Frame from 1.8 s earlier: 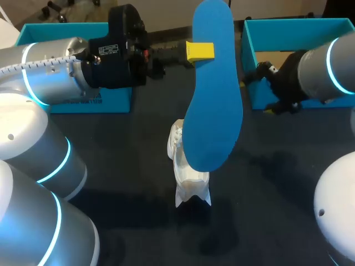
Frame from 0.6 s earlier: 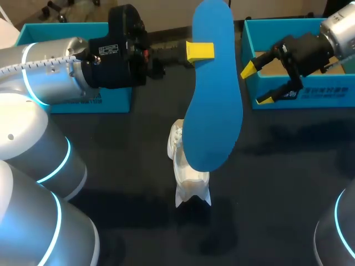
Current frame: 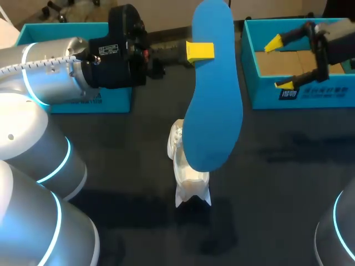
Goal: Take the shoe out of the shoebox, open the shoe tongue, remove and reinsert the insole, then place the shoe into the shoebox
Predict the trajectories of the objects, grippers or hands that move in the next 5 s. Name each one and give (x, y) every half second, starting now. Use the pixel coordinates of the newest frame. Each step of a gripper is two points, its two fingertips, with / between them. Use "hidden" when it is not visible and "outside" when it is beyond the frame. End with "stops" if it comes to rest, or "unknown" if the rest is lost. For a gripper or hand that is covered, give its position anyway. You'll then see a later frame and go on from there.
black and blue insole: (213, 89) (213, 89) (213, 89) (213, 89) (213, 89) (213, 86) (211, 72) (210, 59) (209, 52) stops
robot's left gripper: (215, 51)/(214, 50) (215, 51)/(214, 50) (215, 51)/(214, 50) (215, 51)/(214, 50) (215, 51)/(214, 50) (215, 51)/(214, 50) (211, 51)/(210, 51) (209, 41)/(208, 42) (212, 45)/(211, 48) (207, 53)/(206, 56) (208, 57)/(208, 59)
robot's right gripper: (266, 52)/(275, 84) (274, 34)/(280, 68) (275, 35)/(280, 69) (273, 17)/(274, 46) (270, 18)/(270, 48) (261, 34)/(259, 63) stops

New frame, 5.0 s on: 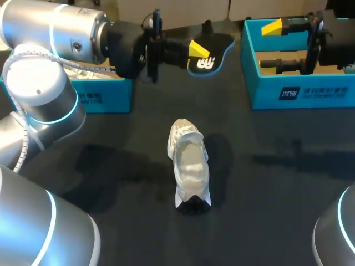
black and blue insole: (210, 54) (214, 62) (223, 66) (235, 62) (238, 60) (241, 67) (238, 75) (233, 76) (229, 80) (228, 84) (227, 86)
robot's left gripper: (208, 57)/(208, 59) (209, 74)/(209, 75) (220, 81)/(219, 82) (234, 77)/(234, 78) (236, 78)/(235, 81) (228, 66)/(218, 85) (228, 57)/(212, 78) (232, 43)/(210, 66) (235, 43)/(204, 65) (236, 59)/(200, 70) (237, 57)/(199, 66)
robot's right gripper: (261, 35)/(260, 64) (259, 32)/(258, 62) (239, 30)/(239, 61) (232, 38)/(232, 53) (233, 49)/(233, 51) (237, 60)/(237, 61) (233, 66)/(233, 67) (229, 69)/(229, 70) (225, 72)/(225, 73) (224, 75)/(224, 76) (223, 76)/(223, 77)

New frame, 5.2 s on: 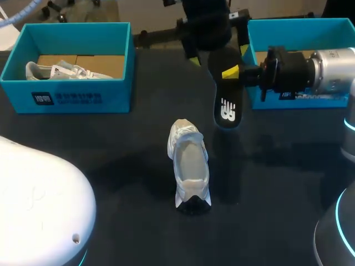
black and blue insole: (226, 86) (225, 85) (225, 85) (230, 83) (239, 79) (243, 75) (246, 74) (241, 71) (232, 68) (226, 69) (225, 68)
robot's left gripper: (239, 53)/(201, 62) (248, 50)/(209, 56) (252, 48)/(213, 52) (255, 37)/(215, 46) (236, 34)/(199, 49) (220, 37)/(188, 57) (216, 44)/(189, 63) (213, 40)/(191, 65) (208, 39)/(193, 68) (212, 38)/(204, 62) (220, 45)/(217, 57)
robot's right gripper: (222, 77)/(222, 79) (221, 78)/(221, 79) (221, 76)/(221, 78) (225, 75)/(225, 76) (233, 70)/(233, 71) (238, 66)/(238, 68) (241, 65)/(241, 66) (236, 61)/(236, 62) (227, 57)/(227, 59) (222, 58)/(222, 60) (221, 58)/(221, 59)

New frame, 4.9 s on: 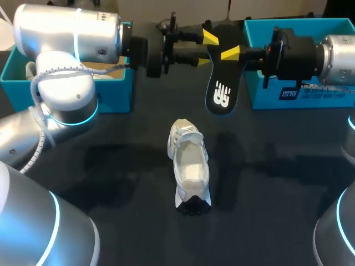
black and blue insole: (225, 68) (226, 69) (227, 73) (223, 83) (216, 98) (210, 101) (191, 102) (187, 94) (182, 101) (179, 116) (181, 125)
robot's left gripper: (218, 43)/(214, 56) (226, 46)/(224, 55) (228, 53)/(227, 55) (225, 64)/(225, 66) (216, 78)/(216, 81) (215, 87)/(214, 89) (201, 95)/(200, 98) (196, 94)/(195, 97) (189, 101)/(189, 104) (184, 120)/(184, 123) (188, 131)/(187, 133)
robot's right gripper: (221, 58)/(221, 60) (221, 58)/(221, 60) (222, 60)/(222, 62) (236, 59)/(236, 82) (253, 64)/(258, 91) (253, 67)/(259, 91) (260, 94)/(265, 98) (261, 99)/(265, 94) (262, 128)/(268, 108) (250, 150)/(254, 128) (241, 159)/(243, 137)

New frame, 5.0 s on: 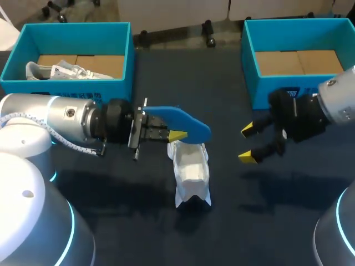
black and blue insole: (181, 125) (181, 133) (182, 141) (184, 145) (183, 148) (184, 154) (186, 156) (188, 160) (189, 162) stops
robot's left gripper: (188, 131)/(187, 133) (188, 139)/(188, 141) (189, 146)/(188, 148) (191, 152)/(191, 154) (186, 154)/(186, 157) (185, 159)/(184, 162) (188, 158)/(188, 160) (192, 159)/(192, 161) (191, 162)/(191, 164) (188, 164)/(188, 166) (189, 161)/(189, 163)
robot's right gripper: (241, 159)/(243, 137) (242, 166)/(244, 142) (233, 167)/(232, 140) (224, 167)/(221, 140) stops

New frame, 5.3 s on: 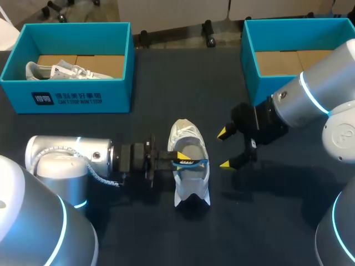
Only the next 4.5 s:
robot's left gripper: (190, 161)/(190, 163) (190, 152)/(190, 168) (188, 165)/(188, 167) (190, 162)/(190, 164) (189, 161)/(189, 163) (190, 156)/(190, 169) (188, 166)/(188, 168) (187, 163)/(187, 165) (187, 163)/(187, 165) (190, 154)/(190, 171)

